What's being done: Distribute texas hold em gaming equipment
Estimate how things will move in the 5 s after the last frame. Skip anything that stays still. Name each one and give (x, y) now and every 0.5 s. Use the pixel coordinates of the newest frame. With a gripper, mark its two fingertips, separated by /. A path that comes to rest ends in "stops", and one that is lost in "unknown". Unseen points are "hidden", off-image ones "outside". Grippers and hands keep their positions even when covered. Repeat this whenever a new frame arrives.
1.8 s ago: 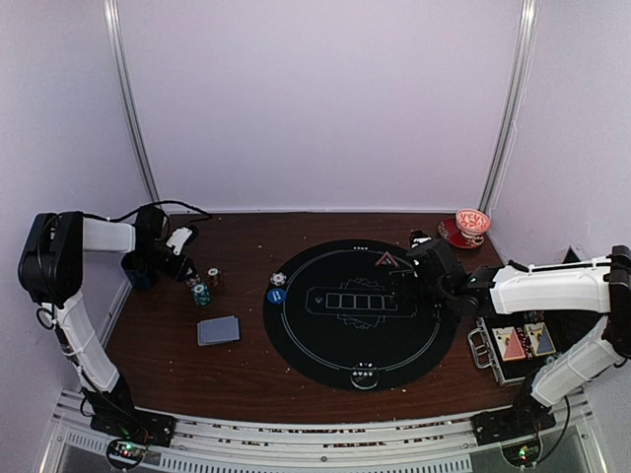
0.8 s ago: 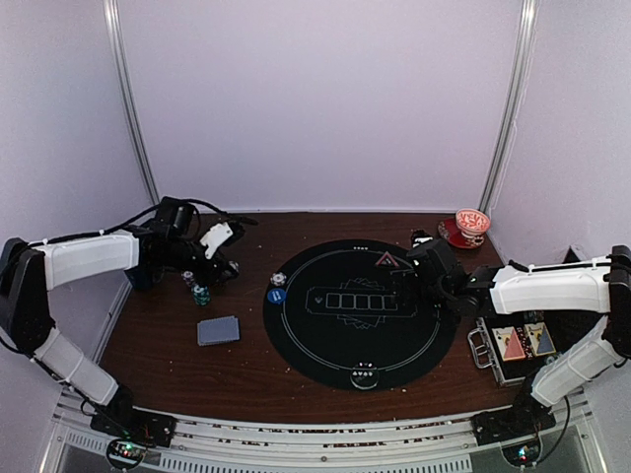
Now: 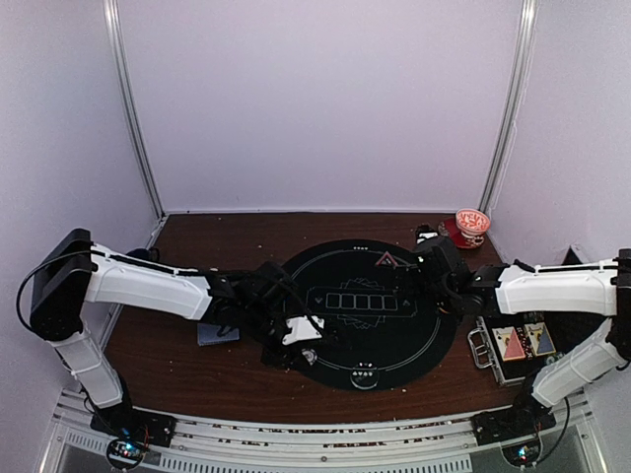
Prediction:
white and blue poker chips: (309, 357) (321, 362) (334, 368) (342, 372) stops
left gripper: (300, 363)/(317, 357) (312, 368)/(331, 363) (325, 373)/(344, 369) (333, 377)/(352, 374) (333, 379)/(352, 375) (327, 381)/(356, 376) (304, 360)/(333, 352) (233, 288)/(256, 274) (194, 274)/(211, 261) (185, 273)/(200, 262) (185, 276)/(198, 266)

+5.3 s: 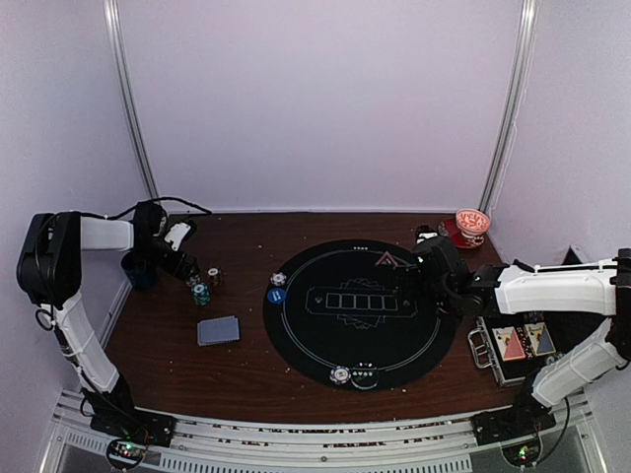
white and blue poker chips: (191, 277) (191, 277) (191, 277) (191, 277) (191, 277) (191, 277) (190, 275) (187, 266) (221, 256) (295, 268) (378, 301)
left gripper: (186, 279)/(198, 269) (188, 283)/(199, 274) (188, 284)/(199, 275) (187, 286)/(199, 276) (187, 285)/(199, 276) (186, 284)/(197, 275) (185, 282)/(195, 274) (182, 273)/(194, 264) (216, 263)/(228, 254) (289, 275)/(300, 265) (372, 308)/(383, 297)
right gripper: (401, 295)/(396, 272) (401, 295)/(396, 272) (401, 295)/(396, 272) (401, 295)/(396, 272) (401, 295)/(396, 272) (401, 295)/(396, 272) (401, 295)/(396, 272) (401, 295)/(396, 272) (408, 290)/(404, 267) (428, 282)/(423, 262) (457, 275)/(448, 261)

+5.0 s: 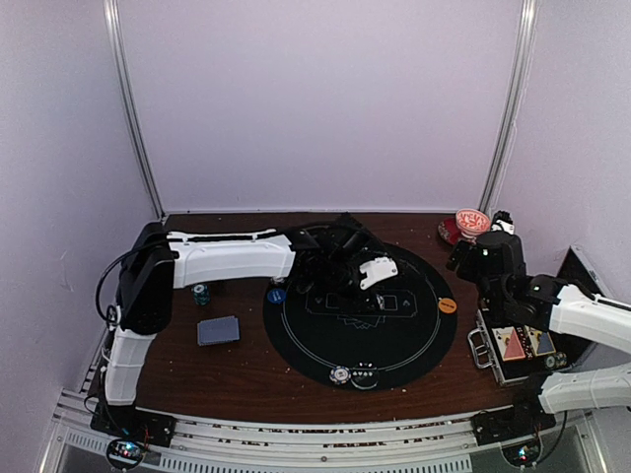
white and blue poker chips: (379, 302) (373, 325) (368, 330) (368, 330) (368, 330) (368, 330) hidden hidden hidden hidden hidden
left gripper: (373, 308)/(384, 298) (368, 332)/(378, 321) (363, 338)/(376, 324) (311, 317)/(327, 303) (259, 296)/(278, 282) (217, 279)/(237, 265) stops
right gripper: (457, 275)/(449, 261) (457, 275)/(449, 261) (457, 275)/(449, 261) (423, 294)/(416, 277) (388, 312)/(382, 292) (358, 332)/(353, 309) (359, 343)/(353, 322) (362, 343)/(358, 326) (375, 342)/(370, 327) (396, 341)/(392, 327) (417, 340)/(413, 326)

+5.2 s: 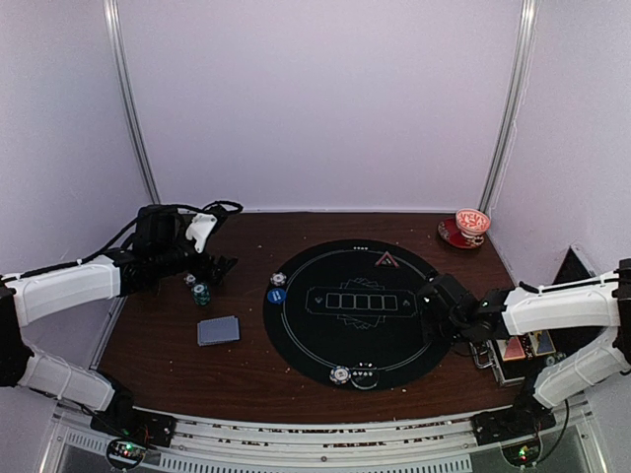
left gripper: (216, 276)/(237, 261) (216, 276)/(237, 261) (216, 276)/(237, 261) (217, 277)/(237, 262) (217, 277)/(238, 262) (217, 277)/(237, 262) (203, 273)/(222, 256) (190, 281)/(207, 265) (190, 294)/(205, 282) (193, 299)/(207, 288) (196, 301)/(209, 290)
right gripper: (427, 340)/(423, 326) (437, 337)/(433, 323) (445, 334)/(442, 320) (443, 330)/(440, 317) (440, 327)/(439, 311) (432, 323)/(432, 300) (392, 306)/(390, 283) (368, 315)/(364, 293) (362, 326)/(358, 303) stops

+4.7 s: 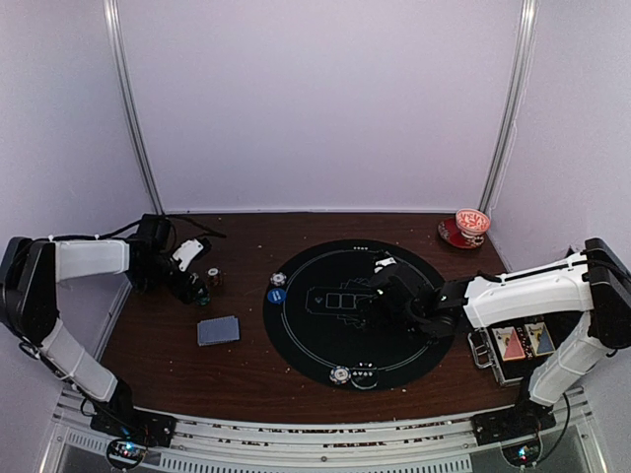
green poker chips: (200, 290) (200, 290) (200, 290) (200, 290) (200, 290) (198, 286) (214, 266) (259, 242) (286, 248) (291, 260) (292, 266)
left gripper: (194, 301)/(208, 289) (196, 302)/(209, 291) (196, 301)/(208, 291) (195, 299)/(207, 290) (194, 297)/(206, 289) (192, 293)/(204, 284) (208, 273)/(219, 264) (253, 249)/(264, 240) (280, 255)/(292, 246) (285, 266)/(296, 258) (286, 271)/(297, 263)
right gripper: (362, 325)/(358, 303) (362, 325)/(358, 303) (362, 325)/(358, 303) (362, 325)/(358, 303) (362, 325)/(358, 303) (362, 325)/(358, 303) (366, 324)/(361, 301) (372, 322)/(367, 299) stops

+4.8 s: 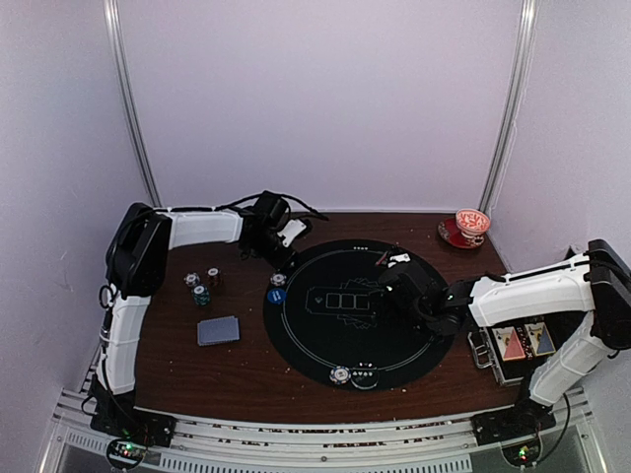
left gripper: (286, 270)/(298, 262) (285, 272)/(297, 264) (284, 274)/(296, 265) (284, 275)/(296, 266) (282, 277)/(297, 264) (278, 263)/(295, 248) (239, 256)/(256, 241) (194, 275)/(210, 260) (191, 296)/(206, 283) (197, 304)/(210, 292) (197, 301)/(210, 290)

